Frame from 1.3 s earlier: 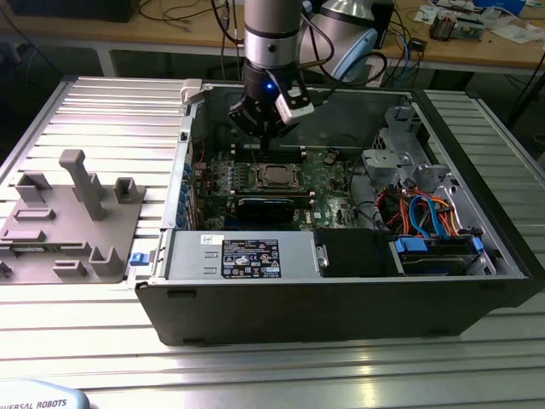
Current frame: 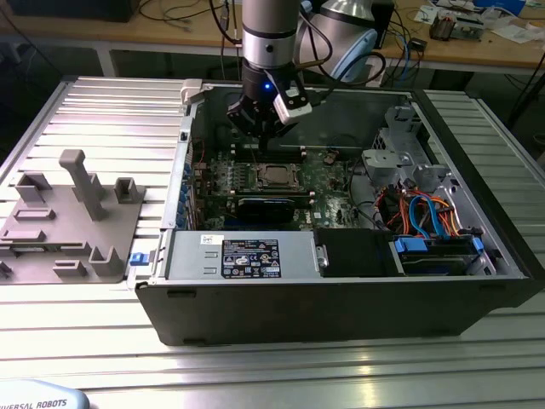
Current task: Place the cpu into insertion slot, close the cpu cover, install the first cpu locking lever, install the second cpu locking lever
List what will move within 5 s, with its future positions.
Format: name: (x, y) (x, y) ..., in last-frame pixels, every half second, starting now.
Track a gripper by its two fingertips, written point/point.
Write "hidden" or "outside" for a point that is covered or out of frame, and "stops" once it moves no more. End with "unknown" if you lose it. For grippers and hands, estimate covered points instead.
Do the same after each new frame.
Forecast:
gripper: (264, 151)/(264, 151) (264, 151)/(264, 151) (263, 151)/(263, 151) (263, 151)/(262, 151) (262, 151)/(262, 151) (261, 151)/(261, 151) (256, 150)/(255, 150) (250, 150)/(250, 150) (246, 150)/(245, 150) stops

